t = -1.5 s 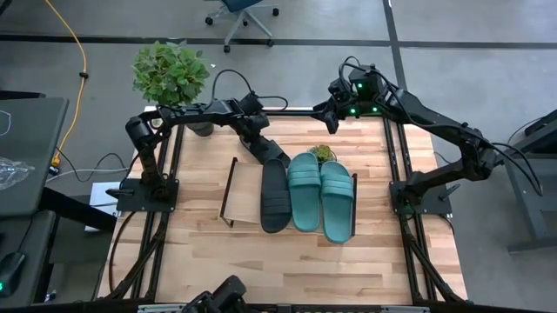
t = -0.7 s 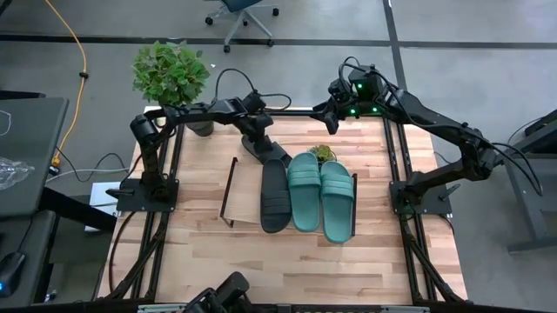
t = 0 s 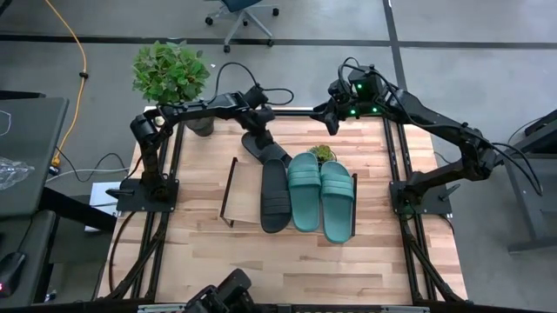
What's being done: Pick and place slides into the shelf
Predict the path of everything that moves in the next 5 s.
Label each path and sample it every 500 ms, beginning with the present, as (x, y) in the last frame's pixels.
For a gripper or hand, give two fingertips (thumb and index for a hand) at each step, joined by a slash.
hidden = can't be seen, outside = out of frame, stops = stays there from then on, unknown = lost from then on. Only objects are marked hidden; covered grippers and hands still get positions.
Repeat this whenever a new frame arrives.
black slide sandal: (266, 151) (266, 151) (266, 151) (266, 151) (266, 151) (266, 151) (266, 151) (266, 151) (267, 150) (270, 145) (274, 130)
robot's left gripper: (271, 139)/(273, 142) (269, 140)/(271, 145) (269, 140)/(272, 147) (269, 140)/(272, 147) (267, 143)/(271, 149) (268, 143)/(272, 150) (269, 147)/(273, 153) (271, 148)/(274, 152) (273, 149)/(274, 150) (277, 144)/(277, 144) (279, 126)/(279, 126)

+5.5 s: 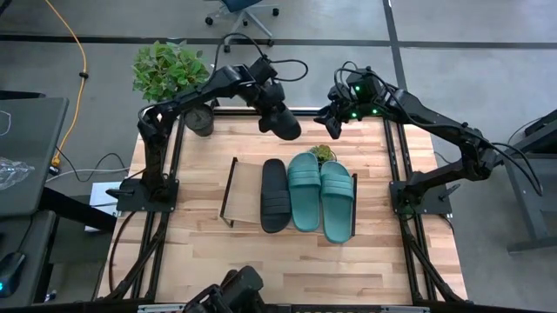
black slide sandal: (278, 116) (277, 105) (274, 105) (266, 112) (254, 114) (258, 129) (256, 163) (252, 187) (250, 192) stops
robot's left gripper: (280, 118)/(280, 118) (278, 108)/(278, 108) (271, 113)/(271, 113) (264, 120)/(264, 120) (251, 127)/(251, 127) (251, 139)/(251, 139) (249, 169)/(249, 169) (244, 198)/(244, 198) stops

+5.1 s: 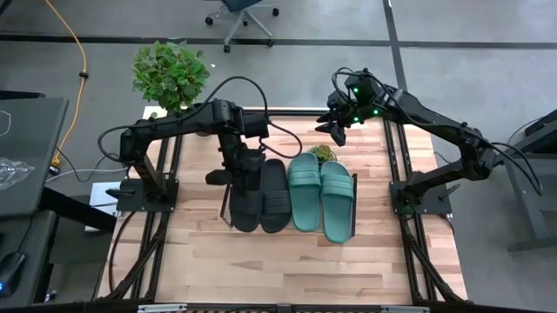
robot's left gripper: (243, 195)/(243, 195) (243, 195)/(243, 195) (243, 199)/(243, 199) (245, 199)/(245, 199) (245, 197)/(245, 197) (245, 191)/(245, 191) (244, 191)/(244, 192) (245, 189)/(243, 192) (247, 188)/(244, 191) (253, 176)/(250, 179) (261, 133)/(258, 140)

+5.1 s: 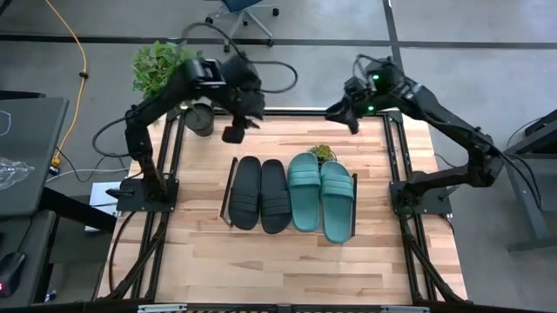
robot's left gripper: (261, 123)/(259, 130) (237, 86)/(237, 93) (223, 97)/(223, 97) (218, 134)/(218, 134) (204, 152)/(204, 152) (216, 166)/(216, 166) (219, 172)/(219, 172) (213, 175)/(213, 175) (213, 172)/(213, 172) (219, 184)/(219, 184) (219, 183)/(219, 183)
robot's right gripper: (323, 118)/(324, 113) (361, 102)/(361, 102) (362, 114)/(362, 114) (374, 127)/(374, 127) (385, 135)/(385, 135) (381, 131)/(381, 131) (364, 138)/(364, 138) (364, 141)/(364, 141) (363, 143)/(363, 143) (357, 151)/(357, 151) (356, 161)/(356, 161)

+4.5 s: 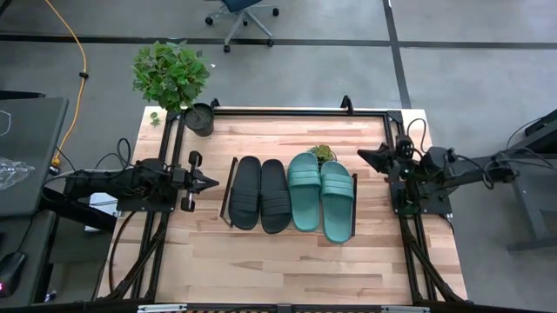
robot's right gripper: (357, 151)/(357, 151) (356, 161)/(356, 161) (364, 163)/(364, 163) (371, 165)/(371, 165) (365, 164)/(365, 164) (357, 172)/(357, 172) (352, 170)/(352, 170) (351, 162)/(351, 162) stops

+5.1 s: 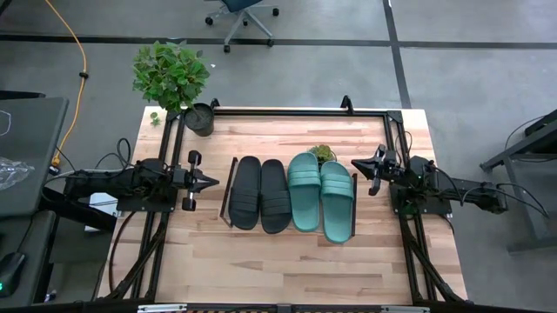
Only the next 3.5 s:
human hand: outside outside (0, 275)/(16, 257) (0, 276)/(8, 261) stops

